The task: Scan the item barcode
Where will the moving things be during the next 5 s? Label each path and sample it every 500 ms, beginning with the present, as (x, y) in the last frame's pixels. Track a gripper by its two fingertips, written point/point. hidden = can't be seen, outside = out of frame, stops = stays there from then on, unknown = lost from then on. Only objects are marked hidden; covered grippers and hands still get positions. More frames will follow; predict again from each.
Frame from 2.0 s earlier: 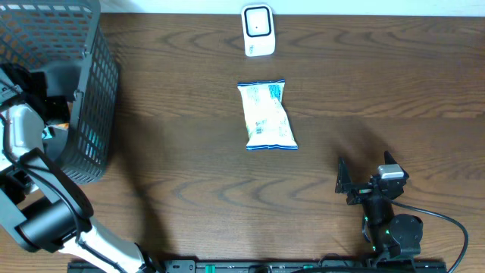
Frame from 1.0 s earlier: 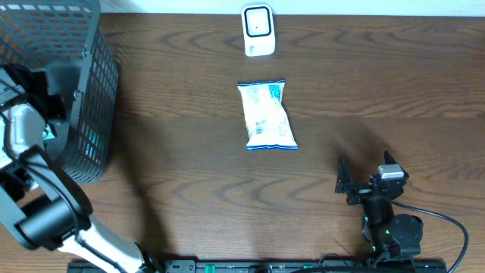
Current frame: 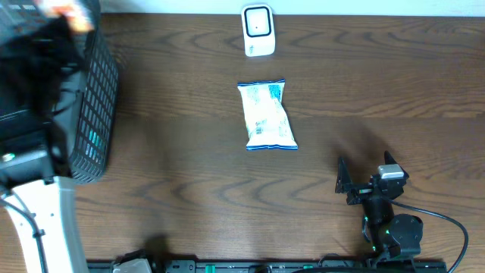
small orange tissue pack: (68, 12) (201, 69) (231, 103) (238, 111) (259, 111) (250, 130) (269, 129) (264, 114) stops
white bag with blue edges: (267, 115) (267, 115) (267, 115) (271, 117) (286, 124) (286, 124) (301, 121) stops
robot's left gripper: (79, 20)/(81, 19) (204, 77)/(206, 76) (221, 104)/(223, 103) (232, 110)/(234, 110) (249, 109)/(251, 108) (245, 132)/(247, 131) (263, 129)/(265, 129) (258, 114)/(262, 114) (248, 105)/(277, 101) (177, 45)/(212, 35) (124, 22)/(167, 21)

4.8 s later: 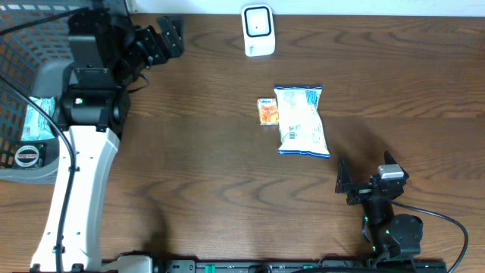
light teal wipes packet: (39, 118) (39, 118) (39, 118) (39, 118) (39, 118) (39, 118) (39, 118) (40, 118) (31, 97) (15, 62) (111, 61)
robot's left gripper: (140, 26)/(179, 19) (91, 18)/(137, 17) (14, 48)/(60, 33) outside/(31, 62) (8, 91)/(52, 83) (23, 104)/(64, 102) (31, 119)/(64, 116) (32, 118)/(60, 116) (39, 119)/(41, 119) (27, 75)/(29, 74) (92, 33)/(95, 33)

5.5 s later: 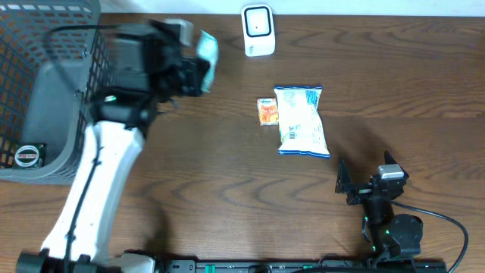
light teal wipes packet: (207, 61) (233, 100) (242, 113) stops
robot's left gripper: (206, 66)/(208, 66) (230, 99)/(232, 99) (228, 105)/(239, 103) (210, 78)/(237, 76) (162, 71)/(202, 67) (39, 47)/(86, 28) outside/(35, 62) (9, 131)/(35, 97) (26, 137)/(49, 104) (28, 138)/(59, 114) (42, 145)/(75, 126)

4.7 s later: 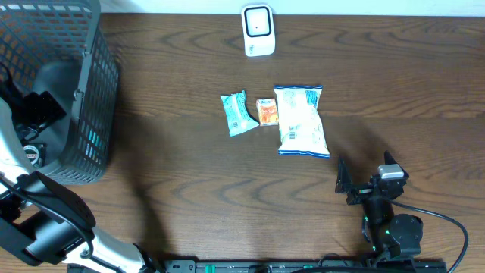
small teal tissue pack: (91, 141) (91, 141) (91, 141) (90, 141) (82, 134) (48, 97) (13, 59) (96, 47) (190, 46) (212, 66) (233, 85)
robot's left gripper: (29, 140)/(62, 118) (54, 154)/(84, 136) (71, 158)/(93, 145) (80, 160)/(96, 150) (89, 153)/(91, 152) (74, 136)/(76, 134) (20, 78)/(21, 76) (89, 32)/(91, 31) (202, 74)/(204, 73) (247, 99)/(250, 99) (248, 100)/(250, 100)

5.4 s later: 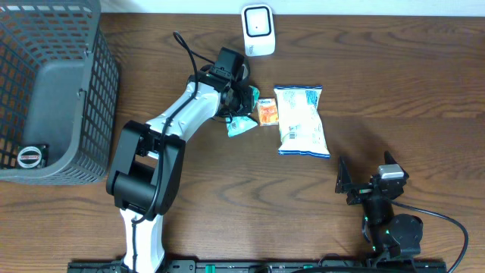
robot's left gripper: (245, 108)/(247, 108) (241, 111)/(253, 109) (242, 90)/(260, 86) (170, 36)/(205, 31) (47, 44)/(86, 21) outside/(24, 97) outside/(22, 121) (19, 159)/(39, 130) (25, 162)/(42, 134) (29, 155)/(34, 147) (34, 155)/(34, 154)

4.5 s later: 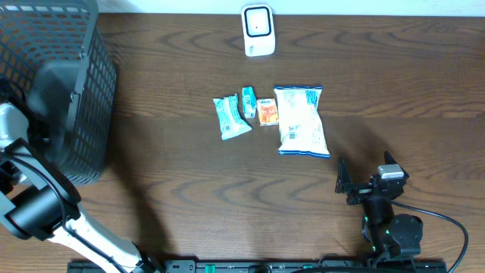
robot's left gripper: (29, 155)/(34, 147) (34, 155)/(34, 154) (6, 127)/(10, 115) (16, 147)/(30, 123) (33, 166)/(48, 145) (21, 174)/(38, 155) (29, 165)/(33, 161) (30, 160)/(31, 159) outside/(6, 103) (4, 146)/(24, 117) (25, 169)/(48, 146)

